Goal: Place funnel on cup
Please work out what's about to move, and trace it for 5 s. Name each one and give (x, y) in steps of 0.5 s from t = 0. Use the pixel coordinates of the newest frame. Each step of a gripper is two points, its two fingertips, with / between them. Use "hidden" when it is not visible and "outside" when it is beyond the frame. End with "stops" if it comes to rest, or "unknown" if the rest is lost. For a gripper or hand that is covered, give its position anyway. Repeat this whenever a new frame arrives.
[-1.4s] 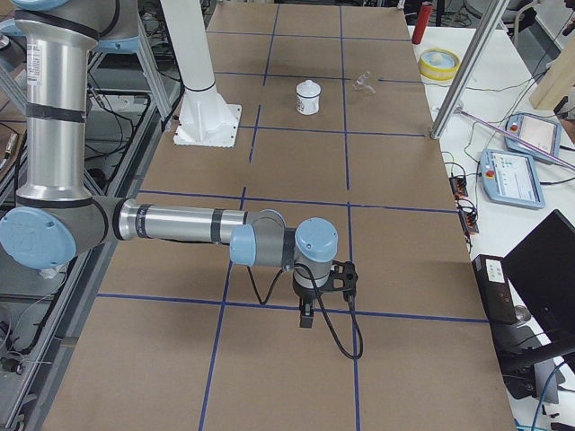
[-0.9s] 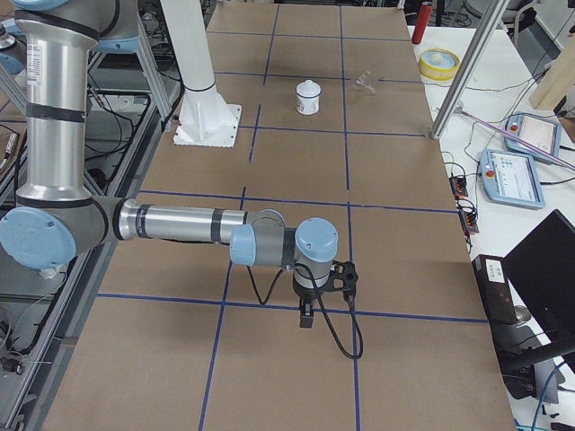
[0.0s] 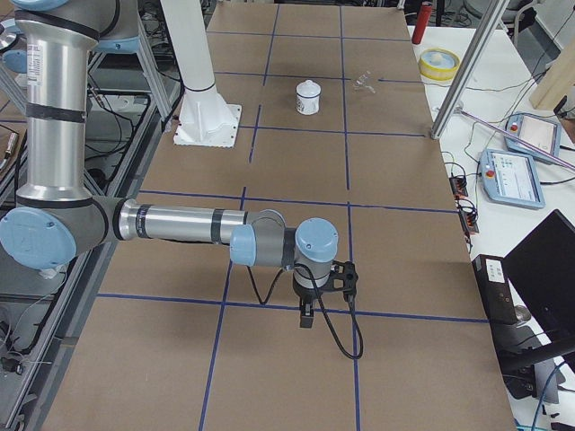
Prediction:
white round lid with knob: (308, 87) (308, 87) (308, 87) (308, 87) (308, 87) (308, 87) (308, 87) (309, 85) (312, 75) (314, 65) (313, 64)
robot's left gripper: (343, 0)/(340, 8) (345, 13)/(341, 21) (334, 35)/(330, 44) (317, 59)/(315, 69) (311, 75)/(310, 86) (307, 80)/(306, 90) (306, 84)/(305, 91) (305, 86)/(304, 90) (305, 83)/(304, 87) (310, 66)/(309, 70) (310, 53)/(309, 57)

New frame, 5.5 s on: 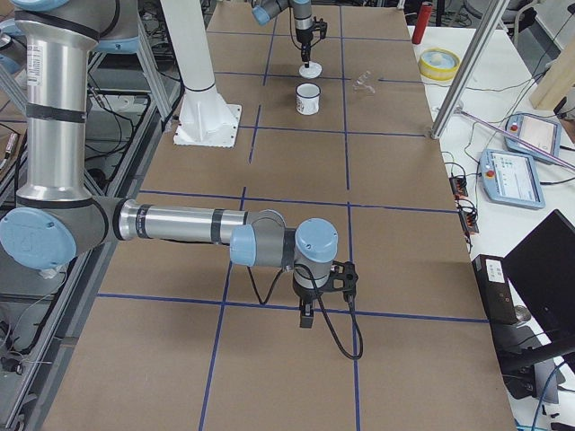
white round lid with knob: (310, 70) (310, 76) (310, 81) stops
clear funnel: (364, 83) (364, 83) (364, 83) (364, 83) (364, 83) (364, 83) (364, 83) (367, 80) (366, 66) (359, 47) (338, 38)
robot's left gripper: (306, 67)/(305, 71) (306, 79)/(305, 83) (308, 73)/(305, 82) (325, 65)/(326, 74) (343, 72)/(350, 78) (354, 78)/(364, 80) (360, 81)/(370, 82) (365, 83)/(369, 83) (374, 65)/(375, 65) (362, 45)/(363, 45) (339, 39)/(340, 39)

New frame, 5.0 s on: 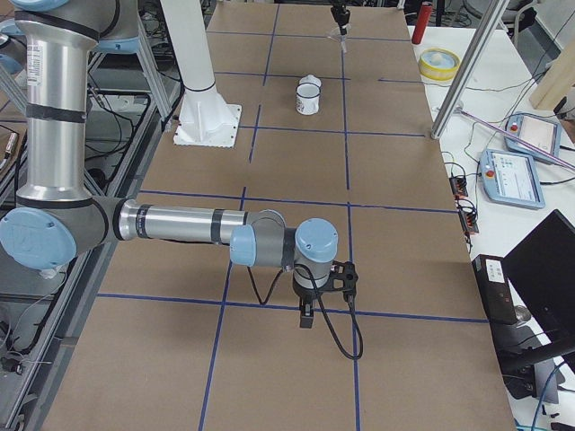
clear funnel: (339, 37) (325, 50) (311, 63) (308, 78) (308, 88) stops
robot's left gripper: (341, 38)/(342, 39) (316, 54)/(316, 55) (308, 72)/(308, 73) (308, 84)/(308, 85) (308, 87)/(309, 96) (308, 76)/(310, 90) (323, 52)/(325, 64) (345, 22)/(345, 31) outside/(343, 4) outside/(327, 2) outside/(324, 1)

